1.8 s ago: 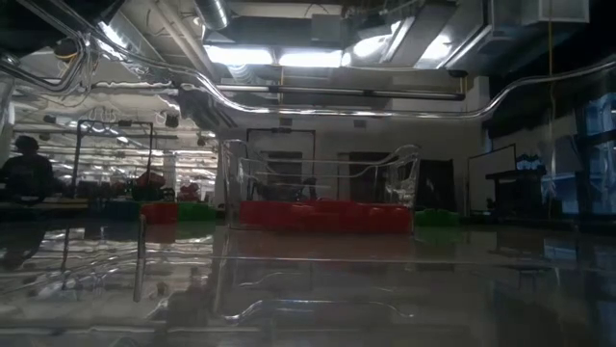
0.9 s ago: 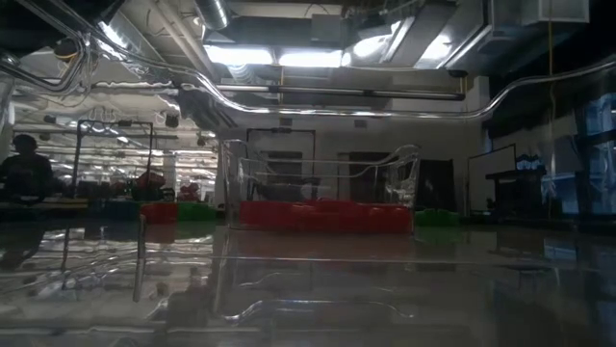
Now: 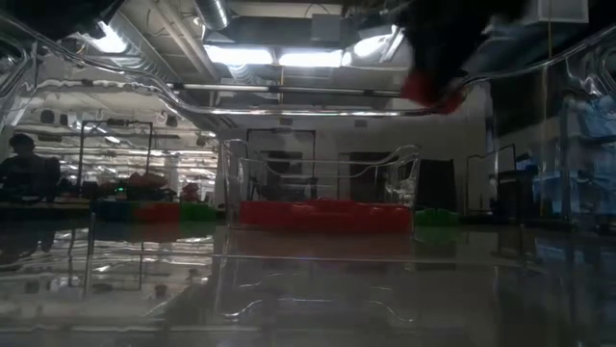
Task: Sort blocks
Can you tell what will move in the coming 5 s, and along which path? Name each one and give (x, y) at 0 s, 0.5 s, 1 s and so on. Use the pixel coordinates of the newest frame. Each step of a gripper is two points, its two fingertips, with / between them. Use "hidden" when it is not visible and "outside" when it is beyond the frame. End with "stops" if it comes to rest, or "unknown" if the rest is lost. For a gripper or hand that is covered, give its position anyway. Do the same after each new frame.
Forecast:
red block: (432, 93) (382, 139) (332, 184) (322, 193) stops
red block: hidden hidden hidden hidden hidden hidden hidden hidden (599, 141) (525, 152) (432, 166)
robot's right gripper: (423, 95)/(413, 91) (349, 108)/(347, 103) (435, 83)/(415, 84) outside/(614, 85) outside outside outside outside outside (420, 100)/(415, 102) (351, 104)/(353, 103)

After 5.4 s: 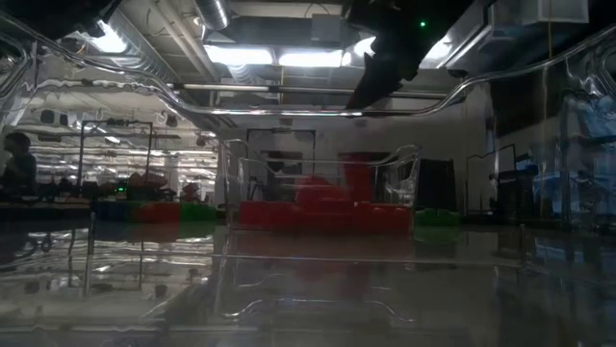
red block: (358, 177) (360, 195) stops
robot's right gripper: (347, 106)/(351, 103) (419, 71)/(404, 92) outside outside outside outside outside outside outside outside (461, 62)/(456, 66)

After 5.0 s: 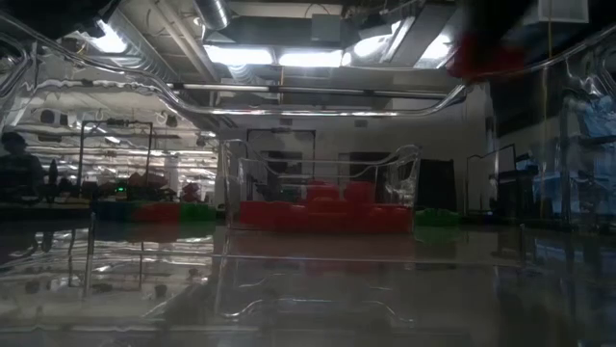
red block: (322, 197) (322, 197) (320, 197) (316, 196) (312, 195) stops
red block: (486, 60) (367, 102) (339, 168) (338, 191) (337, 200) (337, 209) stops
robot's left gripper: outside outside outside (166, 30)/(168, 24) (209, 99)/(219, 97) (169, 137)/(181, 140) (157, 178)/(168, 184) (160, 186)/(171, 191) (163, 187)/(175, 191) (162, 200)/(173, 206) (170, 203)/(181, 209)
robot's right gripper: (461, 62)/(456, 66) (334, 99)/(337, 98) (329, 119)/(335, 115) (387, 84)/(387, 66) (430, 73)/(445, 52) (427, 47)/(443, 30) (417, 45)/(433, 26) stops

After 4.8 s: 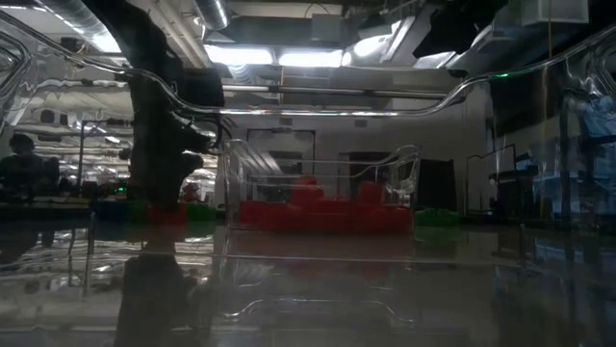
red block: (372, 195) (372, 195) (372, 195) (372, 195) (377, 196) (383, 198) (386, 198) stops
red block: (167, 213) (169, 212) (171, 211) (227, 109) (247, 134) (258, 190) stops
robot's left gripper: (164, 204)/(174, 210) (174, 205)/(182, 210) (178, 199)/(183, 202) (228, 102)/(233, 97) (280, 105)/(287, 98) (261, 104)/(268, 99) (269, 63)/(275, 60) (266, 71)/(273, 70) (260, 88)/(265, 88) (259, 91)/(264, 91) (256, 99)/(260, 99)
robot's right gripper: (416, 48)/(430, 29) (416, 48)/(430, 30) (417, 49)/(430, 30) (416, 50)/(429, 31) (416, 50)/(429, 31) (414, 52)/(427, 34) (404, 101)/(408, 85) (379, 148)/(383, 140) (368, 184)/(371, 174) (364, 201)/(364, 191) (408, 196)/(397, 186)

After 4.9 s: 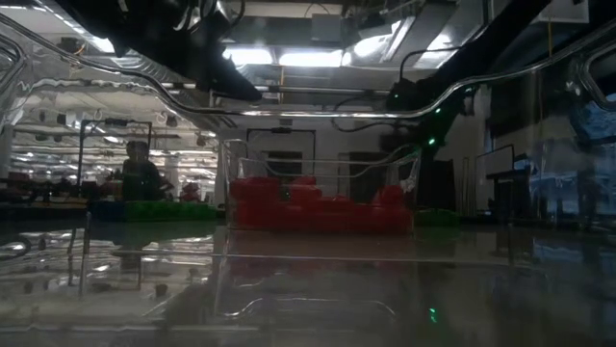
robot's right gripper: (397, 197)/(389, 186) (397, 191)/(384, 180) (393, 195)/(381, 183) (393, 196)/(380, 180) (392, 206)/(380, 192) (395, 192)/(382, 180) (395, 210)/(380, 198) (385, 203)/(372, 191) (389, 217)/(377, 204) (390, 217)/(380, 207) (393, 209)/(384, 200)

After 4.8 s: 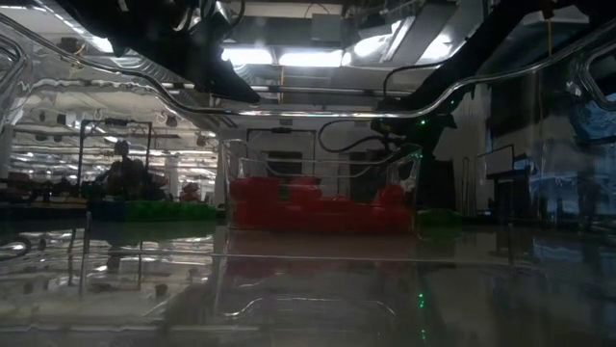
robot's right gripper: (390, 216)/(381, 207) (394, 172)/(387, 163) (366, 119)/(363, 114) (391, 157)/(388, 147) (393, 200)/(381, 183) (389, 210)/(378, 190) (382, 203)/(370, 181) (379, 213)/(370, 197) (379, 201)/(379, 200) (377, 140)/(377, 139) (341, 116)/(340, 114)

